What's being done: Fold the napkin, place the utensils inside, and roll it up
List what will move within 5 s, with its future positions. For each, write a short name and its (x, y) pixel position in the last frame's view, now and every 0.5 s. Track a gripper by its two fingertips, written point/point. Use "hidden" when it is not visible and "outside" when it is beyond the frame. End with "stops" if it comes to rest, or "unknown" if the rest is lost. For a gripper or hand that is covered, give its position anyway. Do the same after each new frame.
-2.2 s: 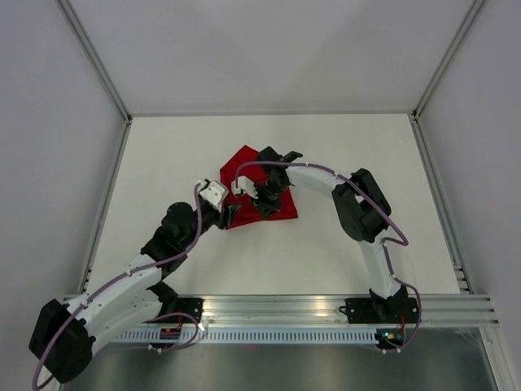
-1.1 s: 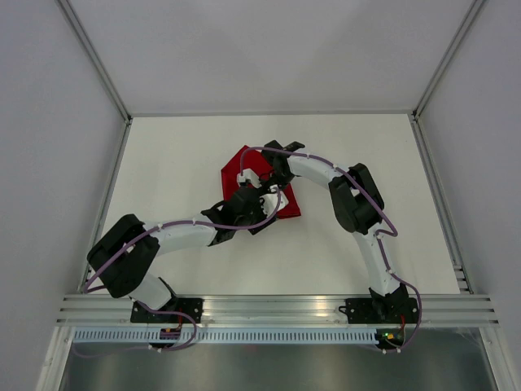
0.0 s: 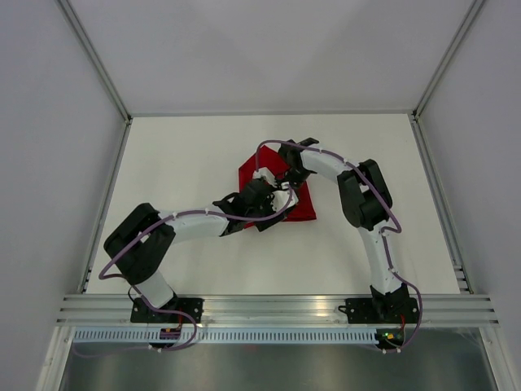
red napkin: (275, 191) (283, 192) (289, 192) (291, 192) (292, 192) (289, 194) (283, 193) (275, 190) stops
robot's left gripper: (266, 203)/(273, 219) (279, 206)/(285, 222) (285, 207)/(291, 222) (290, 211)/(295, 226) (293, 214)/(296, 223) (296, 219)/(296, 222) (296, 220)/(297, 221) (288, 216)/(289, 217) (285, 217)/(285, 217) stops
robot's right gripper: (282, 218)/(282, 217) (288, 219)/(288, 218) (294, 221)/(294, 220) (295, 220)/(295, 220) (295, 221)/(295, 220) (297, 221)/(297, 220) (300, 213)/(302, 206) (316, 195)/(319, 186) (308, 214)/(310, 200) (293, 225)/(291, 208) (284, 218)/(283, 208)

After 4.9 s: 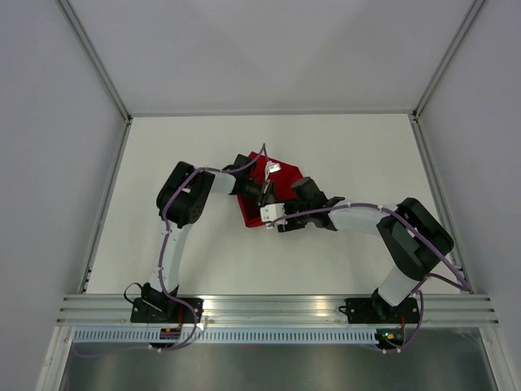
red napkin: (273, 188) (271, 188) (273, 188) (276, 194) (280, 197) (284, 199) (286, 200) (289, 200) (291, 199) stops
robot's left gripper: (284, 216)/(284, 216) (281, 216)/(282, 215) (272, 196)/(276, 197) (240, 146)/(248, 148) (244, 164)/(256, 172) (271, 206)/(279, 219) (281, 218)/(287, 232) (285, 220)/(290, 233) (290, 224)/(291, 227) (291, 223)/(292, 226) (291, 219)/(292, 221)
robot's right gripper: (286, 221)/(283, 208) (284, 216)/(283, 211) (285, 215)/(284, 210) (284, 221)/(283, 217) (284, 227)/(284, 225) (287, 229)/(287, 228) (288, 230)/(289, 228) (290, 230)/(291, 229) (293, 228)/(293, 227) (295, 223)/(297, 218) (314, 192)/(321, 183)

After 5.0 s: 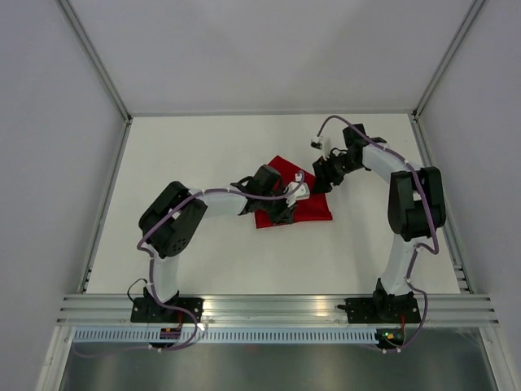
robot's left gripper: (292, 220)/(292, 222) (294, 221)/(294, 222) (294, 226)/(294, 227) (292, 227)/(293, 228) (283, 204)/(286, 207) (267, 189)/(274, 195) (296, 217)/(301, 230) (296, 215)/(299, 228) (300, 223)/(301, 226) stops
robot's right gripper: (312, 193)/(318, 184) (310, 216)/(315, 200) (297, 231)/(297, 214) (295, 227)/(295, 226) (297, 223)/(297, 222) (299, 225)/(299, 224) (299, 225)/(299, 225) (299, 226)/(299, 226) (301, 225)/(302, 225) (304, 224)/(304, 220) (310, 192)/(315, 185)

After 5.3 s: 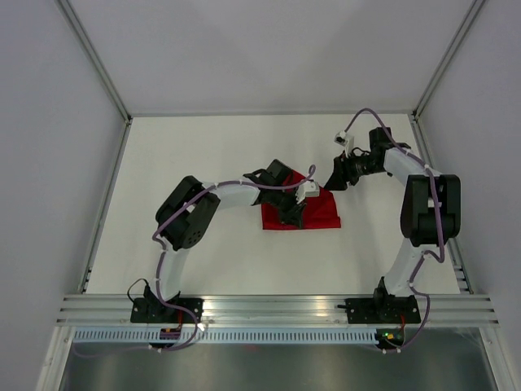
robot's left gripper: (302, 225)/(303, 227) (302, 228)/(302, 229) (300, 233)/(300, 233) (294, 227)/(296, 229) (272, 185)/(278, 190) (268, 198)/(277, 206) (294, 222)/(298, 235) (300, 222)/(303, 232) (303, 224)/(305, 230) stops
robot's right gripper: (324, 188)/(330, 182) (313, 231)/(316, 213) (301, 239)/(301, 226) (299, 233)/(298, 230) (298, 231)/(298, 229) (297, 229)/(297, 228) (299, 231)/(299, 231) (302, 231)/(302, 230) (305, 229)/(306, 227) (308, 209)/(312, 201) (324, 209)/(331, 197)

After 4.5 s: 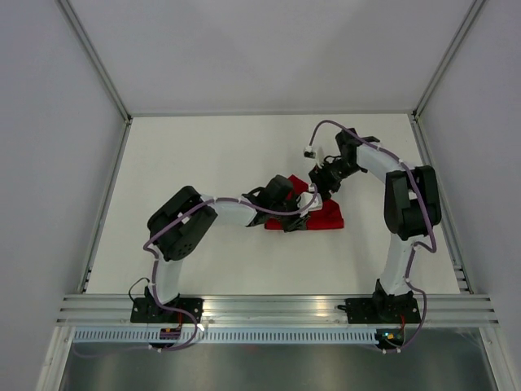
red napkin: (302, 209) (301, 209) (300, 216) (298, 221) (296, 218) (296, 216) (297, 216) (298, 216) (301, 217) stops
robot's left gripper: (305, 224)/(306, 229) (303, 226)/(304, 228) (302, 236)/(302, 237) (300, 238)/(301, 238) (289, 212)/(293, 217) (264, 191)/(272, 198) (285, 215)/(293, 227) (295, 218)/(300, 231) (302, 225)/(304, 230) stops
robot's right gripper: (311, 203)/(316, 194) (323, 216)/(330, 202) (306, 245)/(308, 226) (303, 239)/(303, 235) (301, 235)/(301, 232) (301, 230)/(301, 228) (302, 229)/(302, 228) (302, 229)/(302, 228) (305, 230)/(305, 229) (305, 231)/(306, 226) (308, 208)/(313, 198)

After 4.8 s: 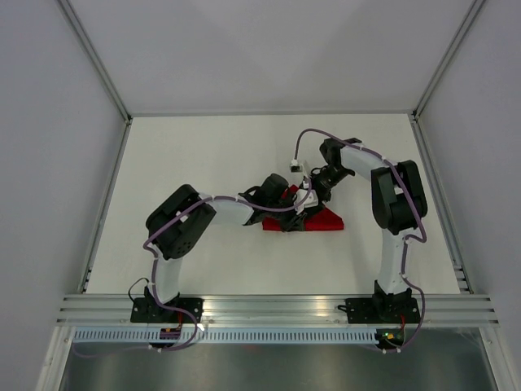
red napkin: (301, 214) (310, 221) (300, 222) (301, 222) (301, 223) (300, 223) (299, 222) stops
robot's left gripper: (303, 225)/(304, 229) (311, 231)/(311, 234) (300, 230)/(301, 232) (302, 231)/(303, 232) (303, 232)/(304, 233) (301, 232)/(303, 233) (297, 215)/(300, 217) (269, 176)/(275, 179) (281, 205)/(289, 215) (294, 217)/(299, 230) (299, 218)/(302, 227)
robot's right gripper: (306, 217)/(309, 209) (317, 210)/(325, 200) (331, 191)/(341, 183) (318, 224)/(323, 208) (307, 244)/(308, 228) (304, 233)/(305, 228) (304, 231)/(304, 228) (305, 227)/(304, 225) stops

